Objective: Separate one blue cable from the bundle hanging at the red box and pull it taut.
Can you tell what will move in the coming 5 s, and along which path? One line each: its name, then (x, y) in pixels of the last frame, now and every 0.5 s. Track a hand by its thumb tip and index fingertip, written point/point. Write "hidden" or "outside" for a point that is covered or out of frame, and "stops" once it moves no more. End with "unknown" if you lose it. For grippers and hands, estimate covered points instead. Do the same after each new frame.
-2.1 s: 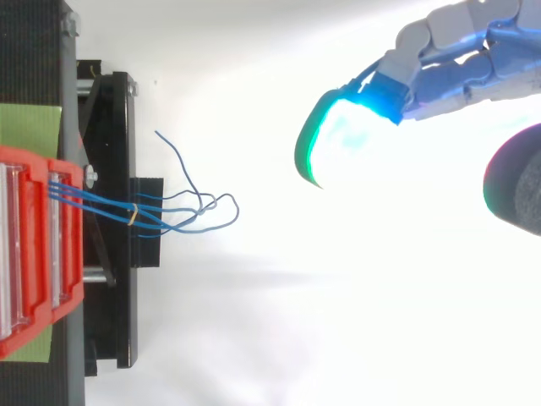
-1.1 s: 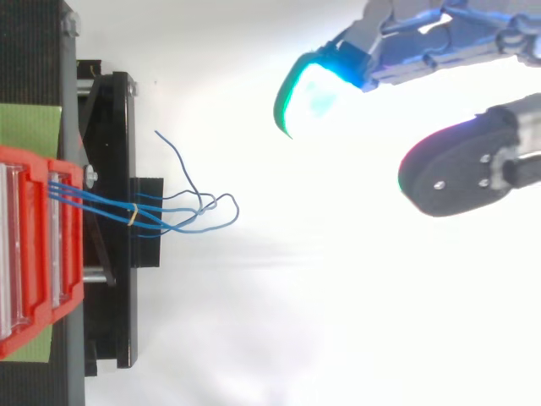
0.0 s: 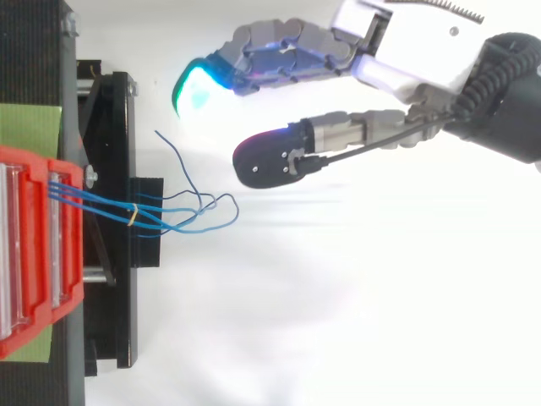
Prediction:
blue cable: (150, 217) (150, 222) (150, 227) (150, 233) (149, 237) (148, 241) (148, 244) (151, 240) (154, 242) (163, 253) (170, 248)
blue cable: (159, 219) (159, 226) (159, 232) (159, 239) (160, 240) (160, 241) (161, 240) (163, 230) (168, 231) (177, 239) (192, 226)
blue cable: (147, 206) (146, 214) (145, 222) (144, 231) (146, 233) (148, 235) (151, 234) (156, 225) (162, 223) (172, 232) (184, 221)
robot hand: (233, 156)/(186, 118) (211, 205)/(165, 160) (189, 253)/(144, 202) (167, 302)/(123, 244) (158, 302)/(124, 257) (149, 302)/(126, 269) (145, 296)/(132, 274) (155, 272)/(149, 257) (154, 282)/(145, 267) (166, 300)/(161, 278) (180, 293)/(185, 268)

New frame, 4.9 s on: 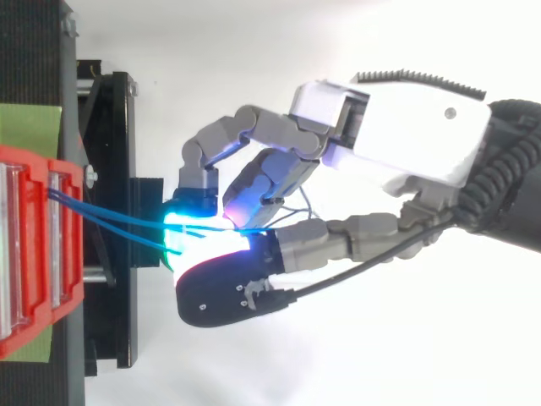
blue cable: (171, 248) (165, 250) (128, 259) (131, 255) (133, 252) (134, 250) (136, 250) stops
blue cable: (190, 229) (199, 212) (199, 181) (196, 179) (194, 177) (194, 176) (197, 177) (199, 177) (199, 172) (201, 158) (200, 155)
blue cable: (183, 225) (188, 206) (190, 180) (189, 178) (189, 177) (188, 176) (188, 177) (188, 176) (188, 169) (188, 154) (187, 149)
robot hand: (176, 291)/(184, 271) (199, 299)/(189, 258) (183, 234)/(188, 228) (179, 225)/(187, 224) (175, 216)/(186, 219) (173, 212)/(186, 217) (173, 211)/(186, 217) (176, 209)/(187, 216) (188, 205)/(195, 211) (192, 188)/(200, 194) (188, 172)/(200, 180)

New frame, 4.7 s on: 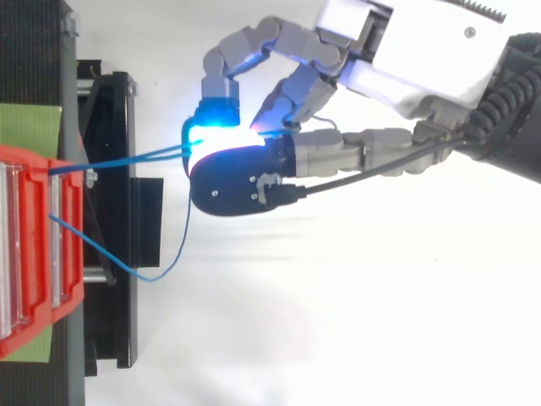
blue cable: (201, 151) (199, 157) (197, 164) (197, 174) (200, 188) (200, 199) (197, 202) (194, 202) (194, 204) (196, 202) (187, 219)
blue cable: (188, 146) (186, 151) (184, 155) (183, 163) (184, 175) (184, 182) (182, 184) (182, 188) (182, 187) (182, 186) (177, 188)
robot hand: (190, 177)/(202, 184) (187, 168)/(199, 177) (184, 159)/(196, 169) (185, 168)/(192, 173) (190, 202)/(189, 193) (201, 241)/(185, 205) (203, 240)/(185, 205) (189, 201)/(191, 206) (193, 204)/(192, 206) stops

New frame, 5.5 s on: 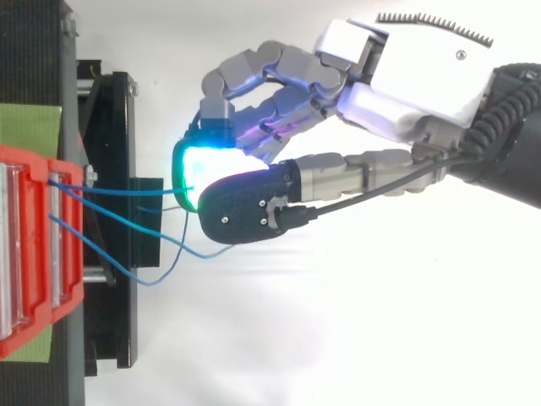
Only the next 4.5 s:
robot hand: (198, 206)/(195, 211) (211, 207)/(208, 212) (211, 207)/(208, 212) (212, 209)/(209, 212) (212, 210)/(210, 212) (212, 210)/(210, 212) (212, 210)/(210, 212) (212, 209)/(209, 212) stops

